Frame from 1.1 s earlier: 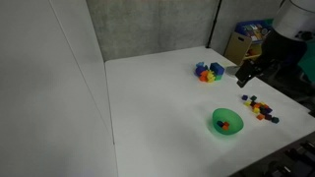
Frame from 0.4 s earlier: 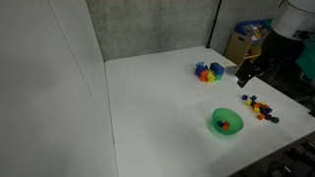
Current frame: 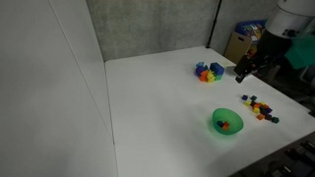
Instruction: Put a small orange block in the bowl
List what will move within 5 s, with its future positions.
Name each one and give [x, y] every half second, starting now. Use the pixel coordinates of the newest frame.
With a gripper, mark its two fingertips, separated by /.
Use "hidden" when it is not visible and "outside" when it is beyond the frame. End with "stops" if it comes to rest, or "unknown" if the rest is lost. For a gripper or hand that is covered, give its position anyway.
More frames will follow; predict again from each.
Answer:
gripper: [262, 75]/[239, 80] [255, 78]/[236, 81] [250, 87]/[234, 89] [252, 90]/[239, 93] [254, 92]/[241, 96] [249, 91]/[236, 95] [248, 101]/[238, 105] [254, 107]/[245, 111] [261, 112]/[251, 116] [263, 116]/[254, 120] [260, 116]/[255, 119]

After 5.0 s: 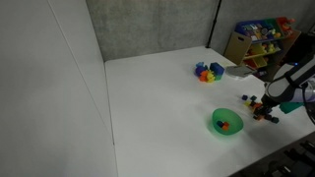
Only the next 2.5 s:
small orange block: [259, 117] [253, 111] [237, 102] [227, 117] [221, 126] [222, 127]
gripper: [260, 116]/[255, 119] [254, 110]/[251, 112] [239, 100]/[236, 101] [229, 102]/[225, 103] [233, 98]/[223, 102] [252, 85]/[237, 89]

